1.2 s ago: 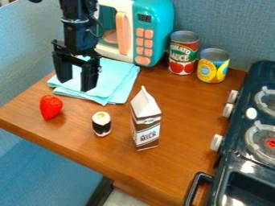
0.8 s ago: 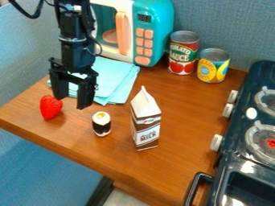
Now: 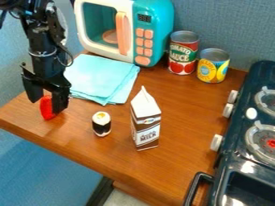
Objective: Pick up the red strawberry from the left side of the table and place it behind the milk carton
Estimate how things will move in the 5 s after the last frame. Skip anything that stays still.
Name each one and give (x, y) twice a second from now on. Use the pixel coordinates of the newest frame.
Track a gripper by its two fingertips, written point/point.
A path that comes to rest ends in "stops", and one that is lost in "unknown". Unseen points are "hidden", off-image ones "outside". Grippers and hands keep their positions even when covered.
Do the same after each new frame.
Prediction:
red strawberry: (51, 107) (51, 107) (50, 107) (52, 106) (55, 106) (78, 89) (114, 74) (137, 78) (152, 84) (152, 85) (154, 84)
black robot gripper: (36, 100)/(58, 112) (33, 102)/(57, 112) (30, 103)/(55, 113) (33, 106)/(57, 114) (40, 109)/(61, 115) (66, 94)/(85, 99) (104, 78)/(121, 84) (127, 83)/(144, 88) (142, 89)/(159, 94) (137, 94)/(157, 99) (127, 82)/(150, 89)

